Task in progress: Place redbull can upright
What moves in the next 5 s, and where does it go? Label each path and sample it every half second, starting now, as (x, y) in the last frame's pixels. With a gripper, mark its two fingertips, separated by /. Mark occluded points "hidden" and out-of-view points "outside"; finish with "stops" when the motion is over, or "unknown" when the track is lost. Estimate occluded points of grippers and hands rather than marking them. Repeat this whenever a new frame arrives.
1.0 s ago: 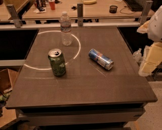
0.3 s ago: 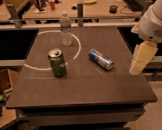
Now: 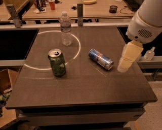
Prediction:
blue and silver Red Bull can: (101, 59) (101, 59) (101, 59) (101, 59) (101, 59) (101, 59) (101, 59) (101, 59) (101, 60) (101, 54) (102, 48)
robot gripper with yellow fingers: (121, 70)/(127, 34) (108, 70)/(121, 41) (100, 70)/(113, 43) (92, 69)/(106, 44) (88, 67)/(101, 45) (88, 68)/(101, 47) (90, 68)/(102, 51) (93, 68)/(103, 54) (93, 67)/(103, 56) (95, 60)/(103, 50) (96, 53)/(102, 45)

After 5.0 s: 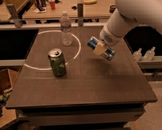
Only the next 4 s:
blue and silver Red Bull can: (102, 48) (98, 43) (95, 37) (93, 39) (94, 44) (98, 50) (101, 55) (102, 60) (103, 62)
robot gripper with yellow fingers: (96, 53)/(102, 45) (93, 47)/(98, 38) (90, 41)/(95, 31) (88, 43)/(93, 33) (89, 48)/(94, 39) (92, 53)/(98, 45) (95, 59)/(102, 50) (97, 62)/(104, 55) (97, 65)/(104, 57)

